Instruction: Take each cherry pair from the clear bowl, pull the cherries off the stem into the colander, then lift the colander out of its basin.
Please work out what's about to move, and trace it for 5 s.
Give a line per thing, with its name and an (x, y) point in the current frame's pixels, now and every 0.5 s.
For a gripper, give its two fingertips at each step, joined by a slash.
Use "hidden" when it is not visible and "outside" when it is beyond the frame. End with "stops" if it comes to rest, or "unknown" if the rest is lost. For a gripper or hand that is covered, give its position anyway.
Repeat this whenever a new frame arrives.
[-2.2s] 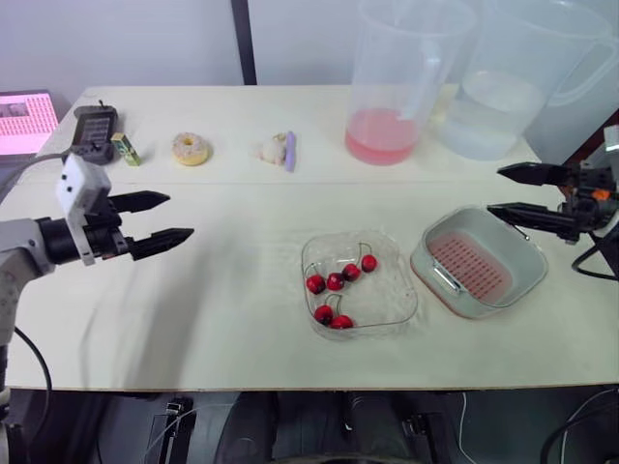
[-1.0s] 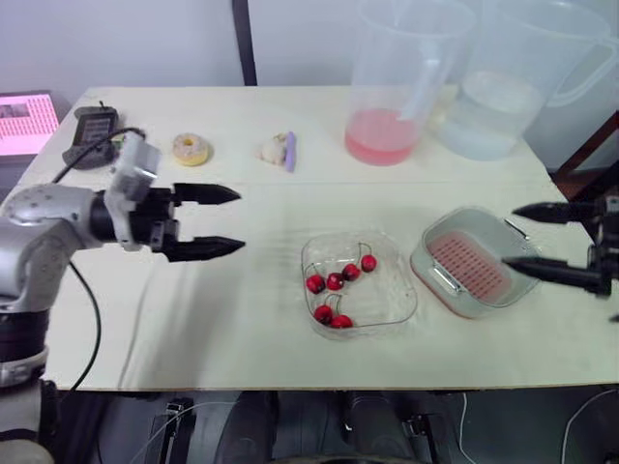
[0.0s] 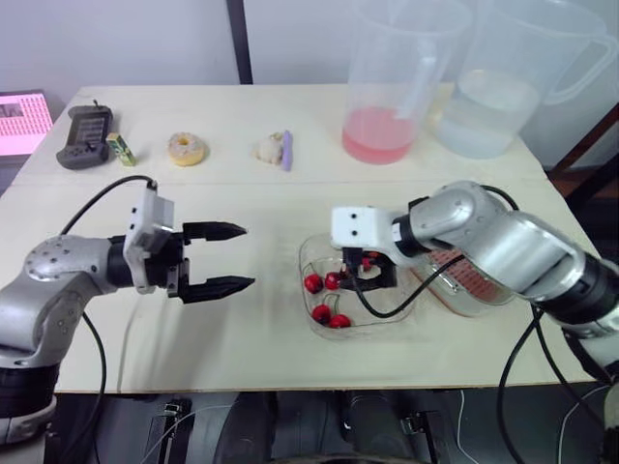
green forked cherry stem: (314, 269) (314, 269) (314, 269) (318, 259) (321, 262) (323, 270) stops
left gripper: (247, 231)/(255, 280) (244, 223)/(259, 271) (244, 217)/(262, 263) (252, 215)/(268, 261) (256, 214)/(271, 260) (260, 214)/(274, 259) (262, 214)/(276, 260) (263, 215)/(279, 260) (264, 207)/(280, 252) (266, 202)/(281, 247) (268, 202)/(283, 247)
right gripper: (344, 251)/(338, 282) (337, 263)/(332, 288) (331, 276)/(328, 290) (338, 271)/(336, 279) (340, 270)/(336, 286) (339, 273)/(335, 299) (338, 277)/(334, 297) (337, 281)/(334, 295) (340, 264)/(337, 282) (341, 263)/(337, 282) (339, 277)/(336, 295)

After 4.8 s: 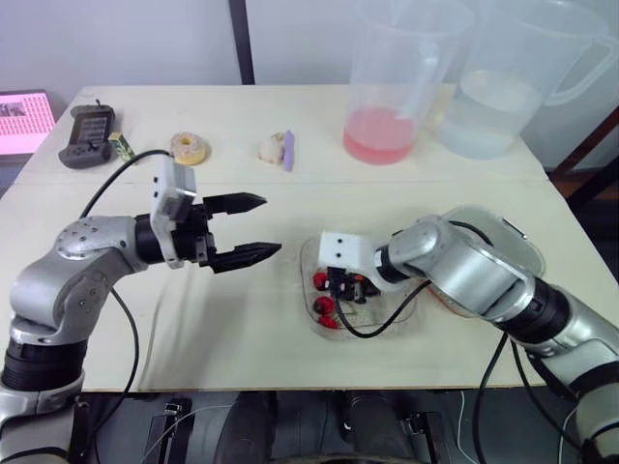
red cherry: (321, 280) (322, 282) (326, 276) (347, 164) (335, 149) (327, 161) (322, 162) (322, 171) (330, 188) (330, 184) (332, 181)
red cherry: (340, 286) (340, 286) (348, 277) (372, 167) (361, 146) (353, 157) (349, 157) (350, 166) (364, 194) (377, 209) (413, 228)
green forked cherry stem: (327, 268) (327, 268) (331, 260) (351, 145) (338, 126) (331, 139) (323, 141) (321, 152) (329, 170) (331, 167) (334, 165)
left gripper: (267, 200)/(282, 246) (270, 205)/(284, 249) (268, 205)/(281, 249) (278, 151)/(294, 183) (315, 120)/(336, 148) (328, 115)/(349, 139) (328, 124)/(340, 136) (332, 138)/(338, 143) (343, 155)/(348, 160) (343, 150)/(349, 155) (345, 148)/(351, 152)
right gripper: (339, 276)/(336, 296) (339, 278)/(337, 295) (348, 271)/(344, 283) (366, 156)/(364, 176) (353, 136)/(354, 157) (352, 148)/(348, 176) (362, 151)/(348, 196) (367, 156)/(345, 208) (364, 171)/(348, 208) (375, 195)/(363, 221) (412, 220)/(402, 239)

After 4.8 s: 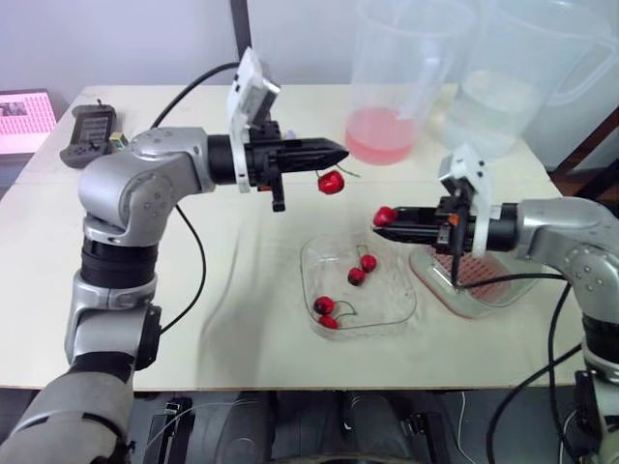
red cherry: (331, 182) (335, 181) (339, 182) (353, 189) (351, 189) (354, 198) (398, 221) (440, 246) (480, 272) (479, 269) (477, 266)
red cherry: (385, 218) (456, 244) (471, 258) (467, 261) (466, 261) (466, 261) (466, 261) (464, 260) (460, 258) stops
green forked cherry stem: (332, 165) (337, 165) (341, 166) (355, 172) (354, 173) (356, 178) (360, 179) (338, 186) (310, 195) (262, 230) (214, 264)
left gripper: (343, 148)/(349, 153) (347, 147)/(353, 152) (351, 148)/(357, 153) (367, 155)/(372, 160) (364, 155)/(370, 161) (368, 159)/(373, 165) (370, 157)/(376, 161) (348, 166)/(353, 170) (319, 178)/(324, 182) (265, 211)/(270, 215) (211, 245)/(215, 248)
right gripper: (382, 210)/(372, 229) (458, 236)/(447, 255) (470, 207)/(454, 240) (356, 170)/(342, 210) (347, 178)/(333, 202) (348, 191)/(335, 207) (392, 214)/(381, 228) (448, 204)/(432, 230) (503, 185)/(482, 225) (440, 185)/(427, 231) (376, 185)/(373, 237)

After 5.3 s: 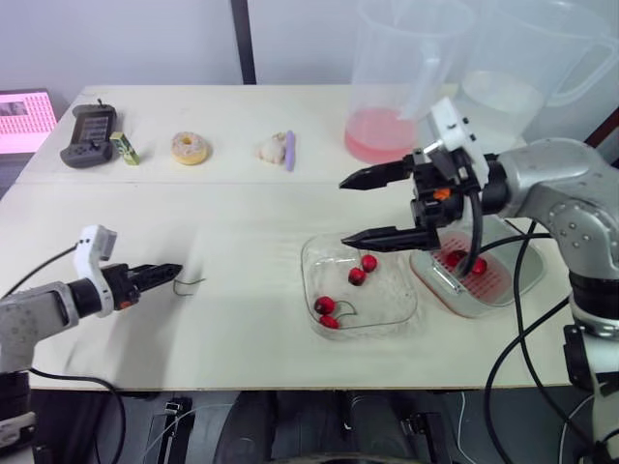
red cherry: (477, 265) (474, 262) (471, 258) (467, 252) (464, 247) (461, 244) hidden (461, 244) hidden hidden hidden
red cherry: (356, 276) (356, 276) (356, 276) (356, 276) (356, 276) (356, 277) (345, 278) (343, 281) (344, 281) (342, 264) (333, 222)
red cherry: (368, 263) (368, 263) (368, 263) (368, 263) (368, 263) hidden hidden (357, 268) (358, 268) (357, 251) (354, 210)
green forked cherry stem: (361, 253) (361, 253) (361, 253) hidden hidden hidden hidden (344, 261) (345, 260) (345, 241) (343, 196)
left gripper: (179, 265)/(183, 268) (210, 225)/(214, 257) (236, 210)/(238, 261) (250, 231)/(250, 283) (252, 238)/(254, 289) (254, 231)/(259, 281) (258, 229)/(262, 279) (262, 229)/(268, 278) (264, 225)/(271, 273) (268, 208)/(278, 254) (275, 174)/(290, 216)
right gripper: (339, 186)/(340, 241) (360, 205)/(355, 258) (367, 230)/(359, 280) (356, 258)/(350, 302) (361, 262)/(357, 301) (357, 268)/(351, 296) (346, 271)/(341, 289) (352, 251)/(346, 282) (355, 253)/(348, 287) (355, 242)/(347, 273) (354, 200)/(342, 226)

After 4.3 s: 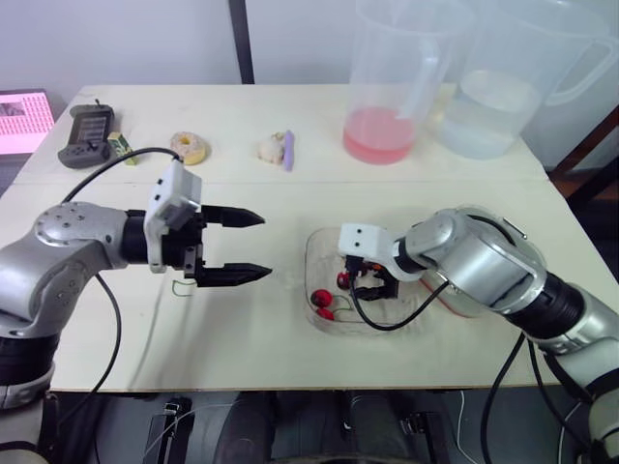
red cherry: (345, 280) (337, 239) (328, 197) (319, 156) (310, 164) (306, 166) (305, 165) (306, 164) (299, 199) (301, 203) (303, 203)
red cherry: (359, 268) (355, 226) (352, 185) (348, 143) (338, 149) (333, 150) (332, 149) (333, 148) (329, 189) (333, 190) (332, 198)
green forked cherry stem: (345, 259) (344, 214) (342, 169) (340, 124) (329, 131) (323, 133) (322, 132) (323, 131) (322, 171) (325, 174) (327, 176)
left gripper: (265, 221)/(273, 270) (272, 188)/(285, 231) (280, 154)/(297, 193) (287, 121)/(309, 155) (310, 112)/(336, 139) (329, 111)/(347, 127) (340, 113)/(346, 116) (342, 110)/(348, 114) (343, 155)/(349, 160) (347, 159)/(353, 164) (348, 159)/(354, 164)
right gripper: (356, 258)/(349, 292) (355, 217)/(344, 245) (353, 176)/(339, 198) (352, 134)/(334, 151) (345, 139)/(324, 156) (341, 138)/(320, 156) (344, 139)/(320, 158) (369, 149)/(327, 181) (354, 184)/(342, 214) (341, 184)/(323, 202) (337, 192)/(318, 207)

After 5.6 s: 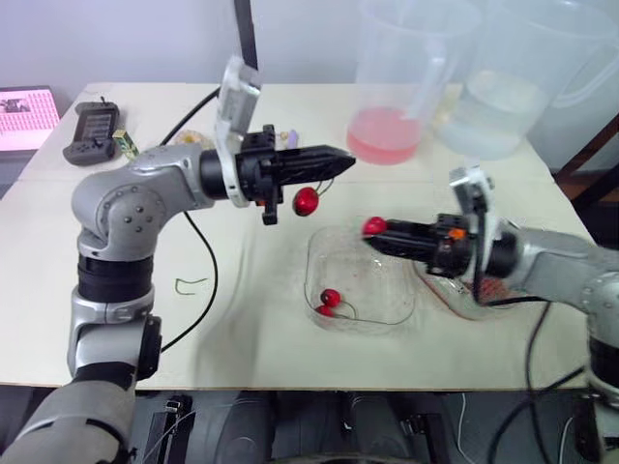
red cherry: (306, 201) (308, 199) (312, 200) (317, 201) (323, 197) (361, 199) (417, 202) (466, 238) (491, 262) (500, 266) (504, 268)
red cherry: (374, 228) (441, 252) (478, 267) (476, 269) (476, 270) (476, 270) (477, 270) (475, 270) stops
green forked cherry stem: (328, 177) (328, 174) (333, 176) (338, 177) (341, 177) (336, 178) (329, 181) (319, 185) (311, 191) (290, 199) (205, 247)
left gripper: (350, 155)/(356, 160) (351, 151)/(357, 156) (356, 153)/(362, 158) (361, 154)/(367, 159) (364, 154)/(370, 159) (360, 154)/(366, 159) (353, 154)/(359, 159) (344, 160)/(349, 165) (335, 168)/(340, 173) (311, 178)/(317, 182) (222, 225)/(227, 229)
right gripper: (379, 220)/(363, 238) (453, 233)/(431, 260) (464, 207)/(442, 237) (362, 182)/(345, 212) (330, 186)/(310, 206) (364, 190)/(344, 207) (419, 193)/(399, 211) (469, 229)/(452, 247) (492, 233)/(475, 263) (479, 200)/(475, 244) (413, 183)/(423, 232)

